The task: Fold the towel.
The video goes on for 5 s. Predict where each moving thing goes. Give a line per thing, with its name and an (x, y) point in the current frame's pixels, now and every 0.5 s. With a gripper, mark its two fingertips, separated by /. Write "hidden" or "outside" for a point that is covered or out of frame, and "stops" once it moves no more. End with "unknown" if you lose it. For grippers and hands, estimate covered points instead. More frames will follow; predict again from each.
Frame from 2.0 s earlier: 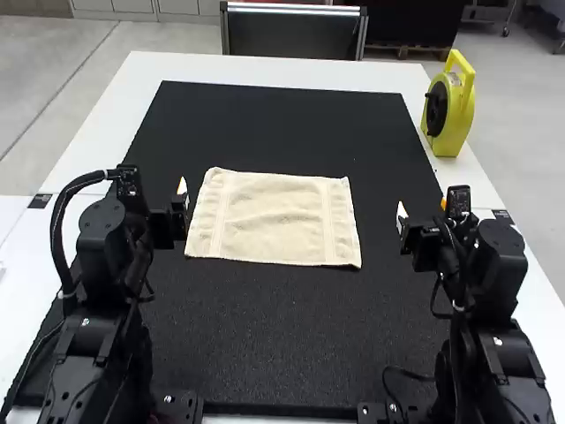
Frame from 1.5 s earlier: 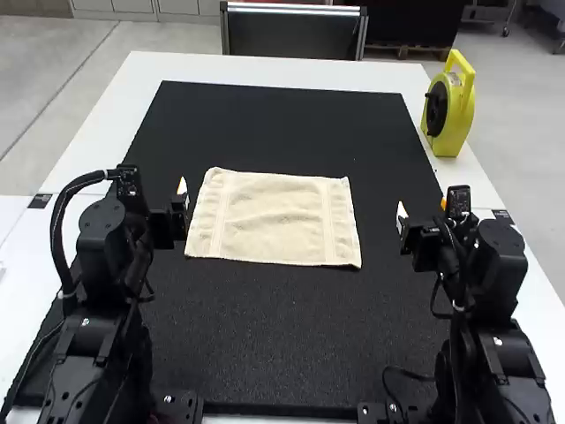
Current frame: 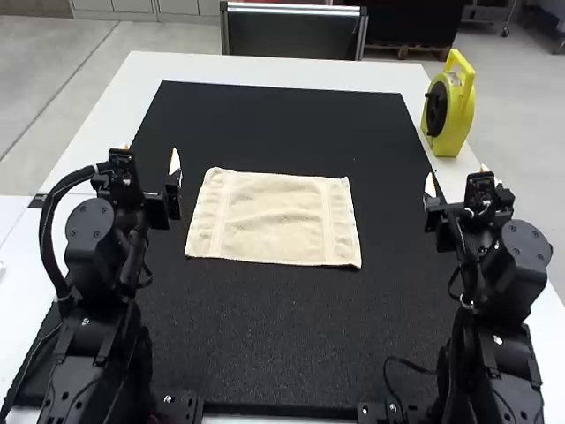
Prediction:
robot's left gripper: (129, 149)/(174, 151) (111, 67)/(163, 69) (124, 103)/(169, 102) (130, 148)/(172, 147) (149, 162)/(186, 161) (161, 173)/(194, 173) (184, 172)/(215, 174) (184, 174)/(213, 175) (181, 171)/(210, 172) (186, 160)/(214, 161) (191, 161)/(218, 162)
robot's right gripper: (434, 173)/(485, 162) (466, 97)/(520, 95) (431, 142)/(467, 156) (406, 145)/(441, 154) (393, 172)/(427, 178) (380, 187)/(410, 190) (371, 184)/(399, 186) (352, 189)/(379, 188) (350, 182)/(375, 181) (348, 175)/(373, 174) (346, 173)/(370, 172)

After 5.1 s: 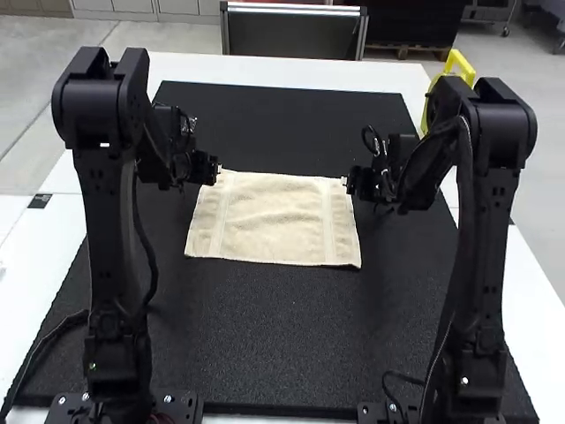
robot's left gripper: (193, 160)/(220, 162) (198, 170)/(224, 171) (199, 166)/(225, 167) (199, 162)/(224, 163) (199, 169)/(219, 169) (199, 167)/(217, 166) (199, 169)/(217, 168) (208, 169)/(211, 168) (211, 168)/(212, 168) (207, 171)/(207, 171) (207, 156)/(207, 156)
robot's right gripper: (344, 174)/(368, 173) (342, 174)/(366, 173) (341, 171)/(365, 170) (339, 168)/(363, 168) (340, 169)/(361, 170) (341, 169)/(359, 170) (342, 170)/(355, 171) (344, 175)/(345, 175) stops

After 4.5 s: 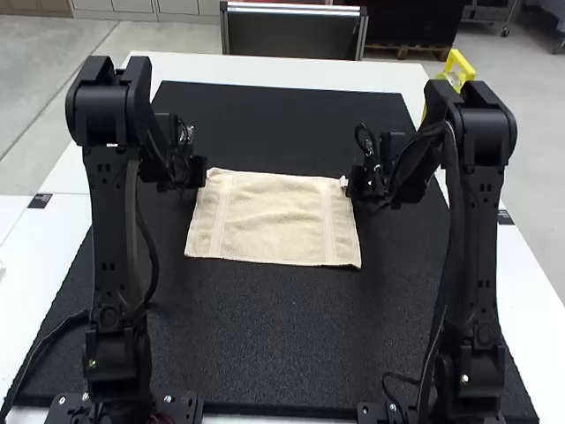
robot's left gripper: (207, 171)/(207, 171) (207, 156)/(207, 156) (207, 163)/(207, 163) (202, 154)/(202, 154) (202, 149)/(202, 149) (201, 153)/(201, 153) (200, 155)/(200, 155) (196, 157)/(196, 157) (195, 161)/(195, 161) (192, 165)/(192, 165) (187, 178)/(187, 178)
robot's right gripper: (344, 177)/(344, 177) (343, 179)/(343, 179) (349, 171)/(350, 171) (351, 161)/(351, 161) (356, 157)/(356, 157) (357, 157)/(357, 157) (363, 166)/(363, 166) (364, 173)/(364, 173) (368, 176)/(368, 176) (369, 187)/(369, 187) (369, 196)/(369, 196)

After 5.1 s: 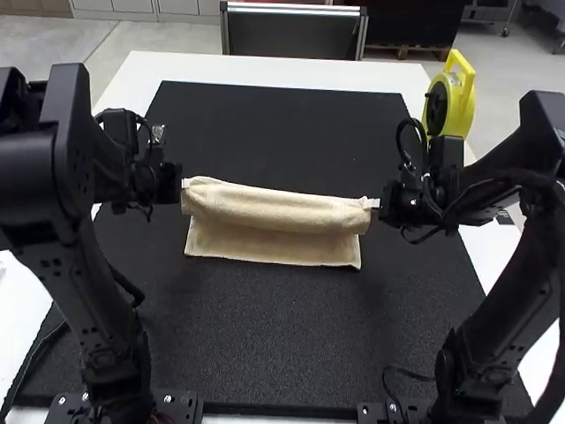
beige towel: (275, 225) (275, 229) (275, 233) (275, 238) (275, 242) stops
robot's left gripper: (187, 180)/(187, 180) (187, 189)/(187, 189) (187, 198)/(187, 198) (186, 203)/(186, 203) (171, 203)/(184, 203) (165, 202)/(186, 203) (160, 201)/(190, 202) stops
robot's right gripper: (369, 198)/(369, 198) (369, 206)/(369, 206) (370, 212)/(370, 212) (369, 220)/(369, 220) (367, 224)/(374, 224) (359, 222)/(384, 223) (355, 223)/(380, 224) (348, 235)/(372, 235) (347, 234)/(369, 233) (336, 231)/(354, 229) (339, 233)/(345, 233)

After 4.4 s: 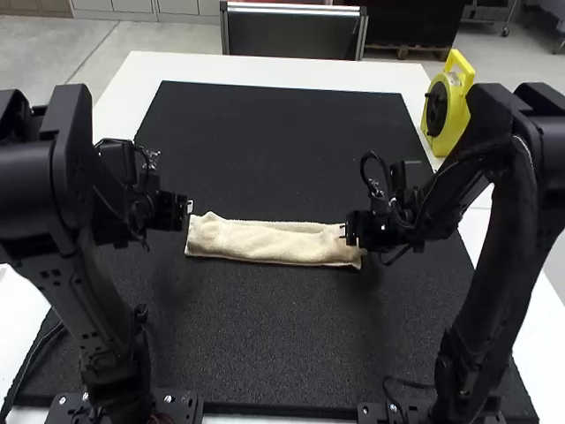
beige towel: (275, 242) (273, 242) (272, 242) (272, 240) (271, 233) (265, 232) (257, 232) (251, 230) (244, 229) (237, 228) (232, 228)
robot's right gripper: (337, 229)/(358, 228) (338, 233)/(346, 233) (341, 233)/(342, 233) (342, 222)/(343, 222) (342, 208)/(343, 208) (318, 204)/(319, 204) (297, 191)/(298, 191) (274, 196)/(275, 196) (260, 193)/(261, 193) (244, 193)/(245, 193) (231, 195)/(232, 194)

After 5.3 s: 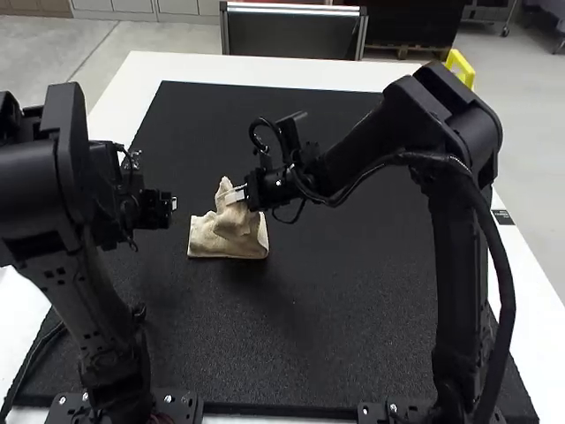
beige towel: (229, 228) (225, 229) (225, 238) (215, 241) stops
robot's left gripper: (142, 199)/(174, 197) (142, 199)/(174, 197) (139, 200)/(171, 197) (139, 200)/(171, 197) (138, 199)/(171, 196) (123, 194)/(158, 190) (107, 197)/(144, 190) (111, 193)/(150, 190) (154, 185)/(189, 200) (125, 181)/(158, 211) (127, 190)/(155, 230)
robot's right gripper: (227, 193)/(228, 193) (215, 196)/(218, 195) (202, 185)/(220, 181) (224, 176)/(224, 176) (234, 183)/(234, 183) (217, 199)/(225, 196) (210, 208)/(219, 202) (231, 185)/(242, 178) (297, 187)/(307, 186) (328, 187)/(338, 189) (327, 181)/(337, 182)

